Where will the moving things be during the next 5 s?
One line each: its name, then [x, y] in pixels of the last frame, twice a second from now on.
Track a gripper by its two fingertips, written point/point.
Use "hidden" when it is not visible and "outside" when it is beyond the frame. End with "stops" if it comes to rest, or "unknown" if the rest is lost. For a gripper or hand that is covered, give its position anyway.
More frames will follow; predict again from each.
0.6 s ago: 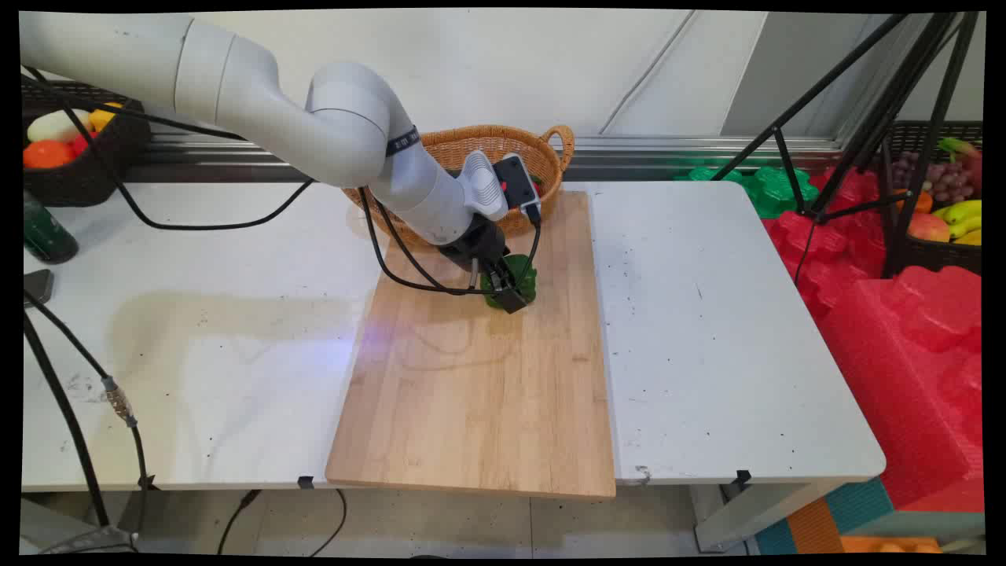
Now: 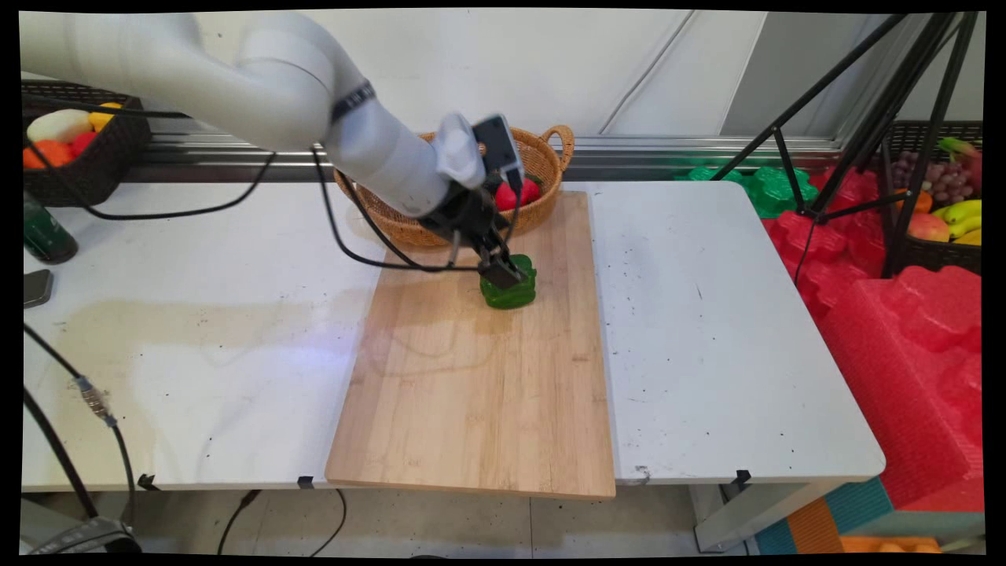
long dark green cucumber: [451, 178] [451, 178] [451, 178] [451, 178] [451, 178] [451, 178] [451, 177] [451, 171] [453, 147] [453, 122] [446, 156]
black two-finger gripper: [506, 286]/[506, 252] [463, 245]/[467, 216] [420, 204]/[428, 181] [409, 164]/[424, 151] [412, 162]/[426, 149] [414, 184]/[421, 163] [420, 195]/[423, 169] [426, 184]/[428, 165] [426, 160]/[430, 142] [422, 143]/[427, 123] [418, 181]/[419, 156]

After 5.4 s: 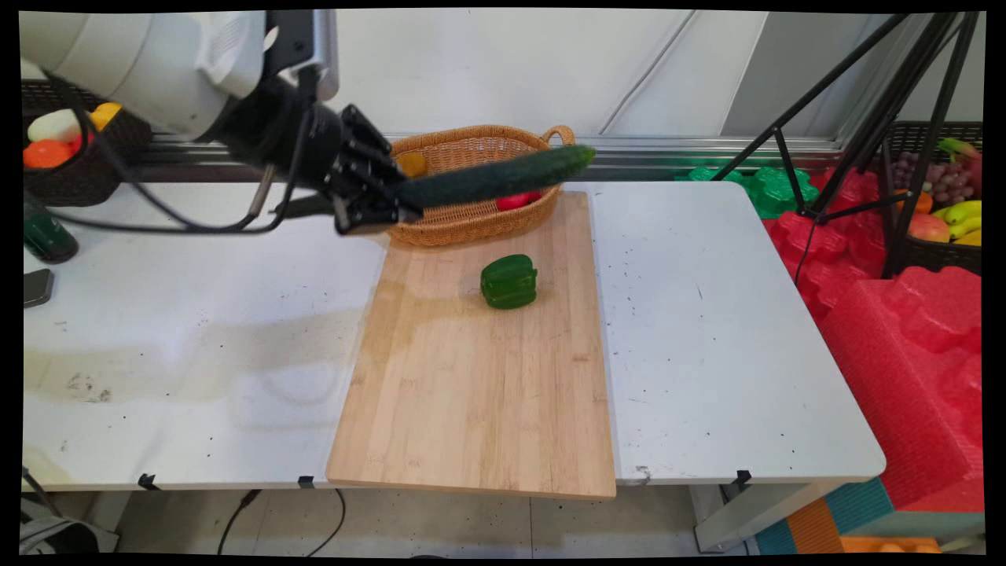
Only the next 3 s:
long dark green cucumber: [440, 189] [447, 236] [471, 254] [491, 297] [484, 341] [477, 365] [474, 377]
black two-finger gripper: [413, 217]/[410, 187] [418, 260]/[414, 226] [443, 275]/[440, 243] [464, 312]/[464, 283] [454, 351]/[459, 322] [445, 373]/[452, 344] [439, 393]/[457, 350]

